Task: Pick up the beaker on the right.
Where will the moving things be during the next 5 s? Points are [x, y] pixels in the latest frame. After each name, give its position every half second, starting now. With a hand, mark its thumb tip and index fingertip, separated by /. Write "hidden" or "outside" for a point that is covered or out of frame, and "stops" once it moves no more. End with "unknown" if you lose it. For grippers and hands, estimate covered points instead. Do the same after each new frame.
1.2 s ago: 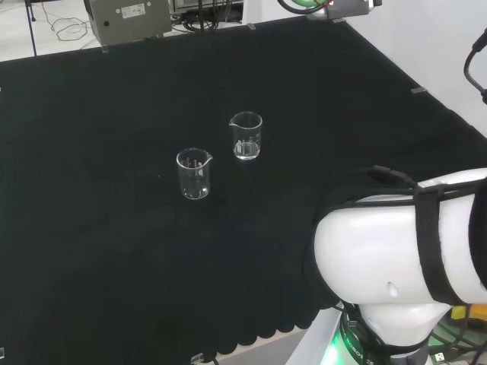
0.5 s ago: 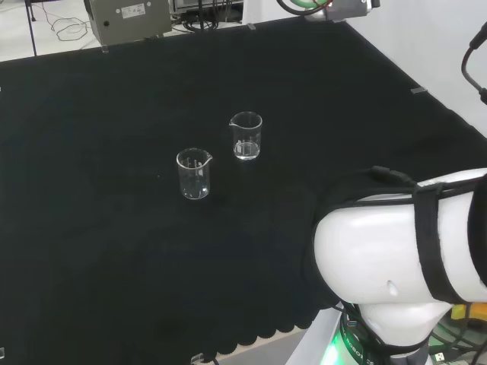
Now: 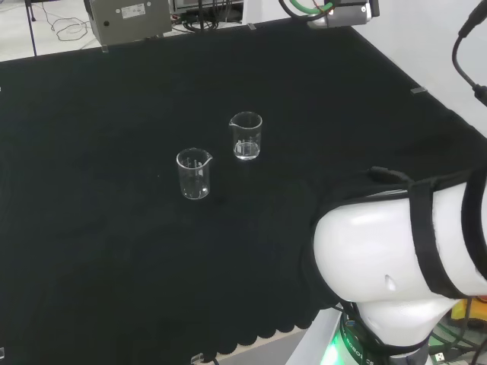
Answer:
robot hand: outside outside [265, 46]/[276, 17] [271, 55]/[281, 25] [278, 68]/[287, 34] [264, 111]/[269, 82] [263, 119]/[264, 93] [258, 129]/[258, 97] [253, 134]/[254, 98] [248, 136]/[249, 99] [243, 138]/[243, 100]

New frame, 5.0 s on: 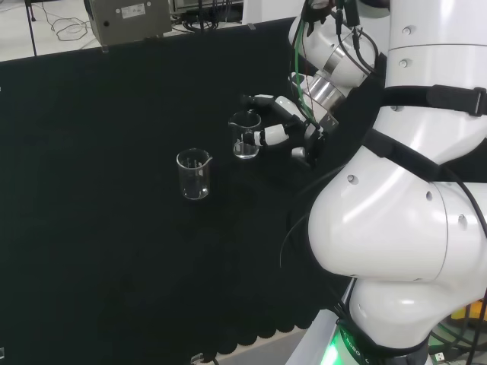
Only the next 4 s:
glass beaker with clear liquid: [245, 135] [245, 135] [245, 135] [245, 134] [245, 134] [246, 134] [248, 129] [249, 117] [254, 114]
robot hand: [243, 138]/[243, 100] [240, 138]/[241, 103] [237, 139]/[238, 106] [237, 141]/[236, 112] [236, 142]/[234, 117] [235, 143]/[235, 117] [237, 138]/[237, 113] [240, 128]/[237, 101] [246, 128]/[239, 97]

